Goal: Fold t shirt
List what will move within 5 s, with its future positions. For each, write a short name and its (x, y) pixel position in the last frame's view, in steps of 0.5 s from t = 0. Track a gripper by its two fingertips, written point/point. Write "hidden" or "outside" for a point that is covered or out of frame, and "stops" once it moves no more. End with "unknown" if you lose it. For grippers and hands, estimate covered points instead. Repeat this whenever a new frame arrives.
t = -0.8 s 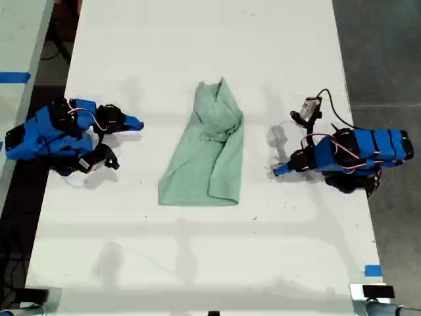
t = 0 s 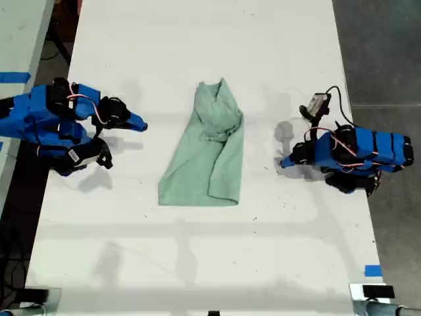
green t-shirt: (209, 151) (209, 151) (202, 153) (201, 150) (204, 146) stops
robot's left gripper: (147, 131)/(147, 131) (165, 169)/(178, 168) (170, 172)/(173, 172) (168, 160)/(168, 160) (191, 163)/(200, 164) (198, 164)/(211, 164) (212, 163)/(221, 161) (185, 124)/(185, 123) (148, 132)/(148, 132) (143, 139)/(143, 139) (143, 139)/(144, 138)

